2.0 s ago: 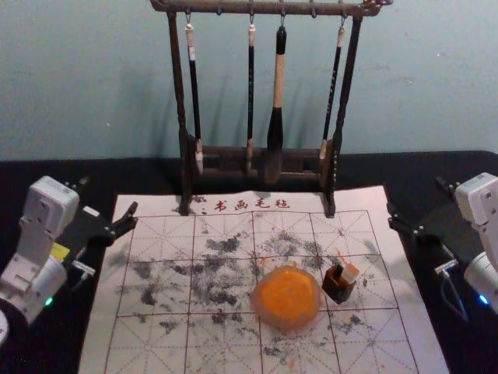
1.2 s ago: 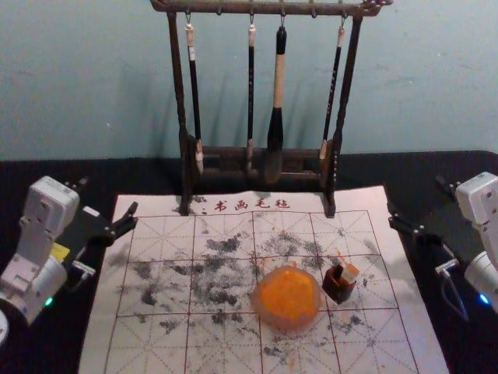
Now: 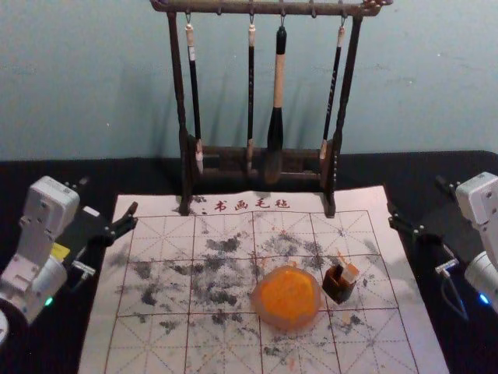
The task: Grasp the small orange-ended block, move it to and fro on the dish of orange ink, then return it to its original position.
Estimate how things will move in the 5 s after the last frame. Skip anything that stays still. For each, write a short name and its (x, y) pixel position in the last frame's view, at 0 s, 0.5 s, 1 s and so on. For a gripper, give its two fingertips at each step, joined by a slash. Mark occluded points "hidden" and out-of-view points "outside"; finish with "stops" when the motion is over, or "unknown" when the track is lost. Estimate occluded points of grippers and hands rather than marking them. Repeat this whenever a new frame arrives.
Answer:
robot's right gripper: (392, 203)/(437, 178) (392, 203)/(437, 178) (393, 200)/(439, 176) (380, 207)/(424, 180) (343, 261)/(378, 225) (333, 287)/(365, 251) (335, 285)/(366, 253) (334, 286)/(365, 254) (335, 285)/(365, 254) (340, 278)/(359, 259) (350, 272)/(354, 267)

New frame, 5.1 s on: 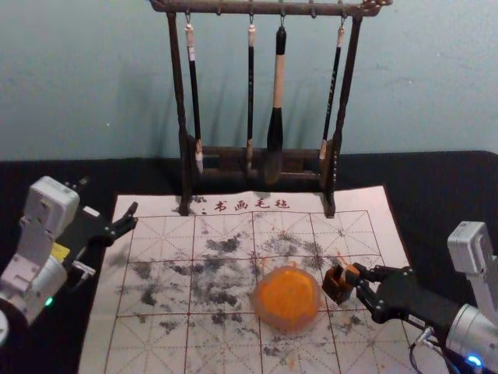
small orange-ended block: (345, 280) (345, 280) (346, 276) (347, 272) (334, 277) (312, 289) (289, 300) (286, 292) (285, 283) (292, 278) (302, 279)
robot's right gripper: (350, 271)/(354, 268) (350, 271)/(354, 268) (350, 271)/(354, 268) (351, 267)/(354, 263) (351, 248)/(354, 244) (311, 269)/(314, 264) (289, 287)/(292, 282) (284, 282)/(286, 278) (287, 273)/(290, 268) (296, 268)/(299, 264) (309, 269)/(312, 264)

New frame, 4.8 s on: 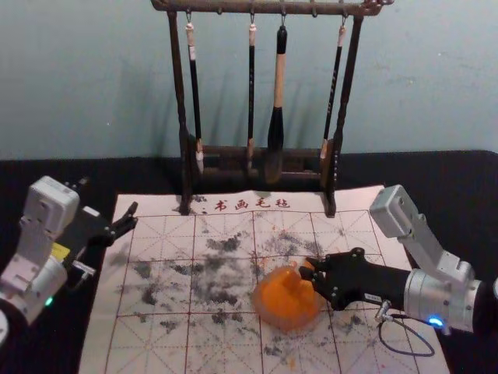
small orange-ended block: (297, 277) (306, 285) (300, 297) (296, 288) (303, 278) (310, 285) (298, 295) (290, 288) (294, 276) (304, 274) (306, 284)
robot's right gripper: (304, 267)/(306, 263) (313, 276)/(316, 272) (304, 291)/(306, 286) (300, 280)/(303, 275) (308, 269)/(311, 265) (314, 276)/(317, 272) (303, 288)/(306, 283) (294, 282)/(296, 277) (299, 269)/(301, 265) (310, 265)/(312, 260) (314, 274)/(316, 269)

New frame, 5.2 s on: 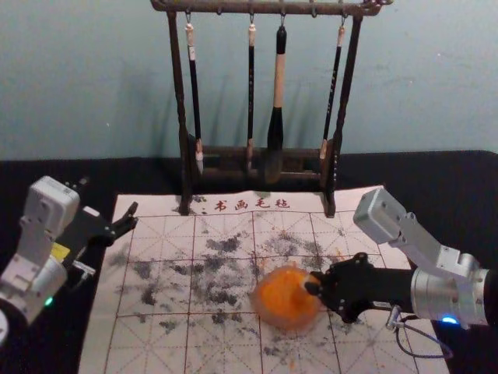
small orange-ended block: (304, 290) (294, 295) (292, 284) (304, 278) (308, 285) (312, 278) (330, 271) (358, 270) (355, 272) (350, 275) (348, 277)
robot's right gripper: (310, 282)/(312, 277) (299, 288)/(301, 283) (300, 281)/(302, 276) (312, 276)/(314, 271) (316, 282)/(319, 277) (313, 281)/(315, 276) (342, 264)/(345, 258) (366, 266)/(369, 262) (362, 268)/(365, 263) (357, 270)/(360, 266) (351, 272)/(354, 267)

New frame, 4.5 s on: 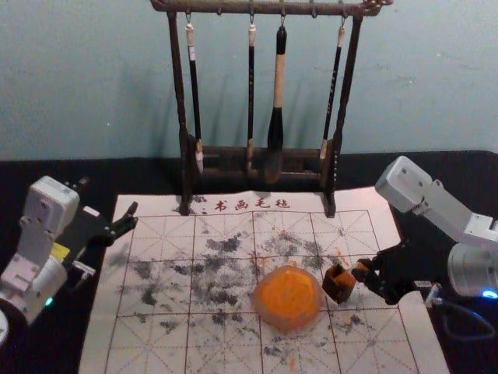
robot's right gripper: (357, 270)/(360, 266) (351, 272)/(354, 267) (352, 272)/(354, 267) (349, 275)/(355, 264) (342, 285)/(359, 254) (340, 283)/(364, 242) (365, 222)/(405, 191) (399, 250)/(446, 225) (404, 256)/(452, 233) stops

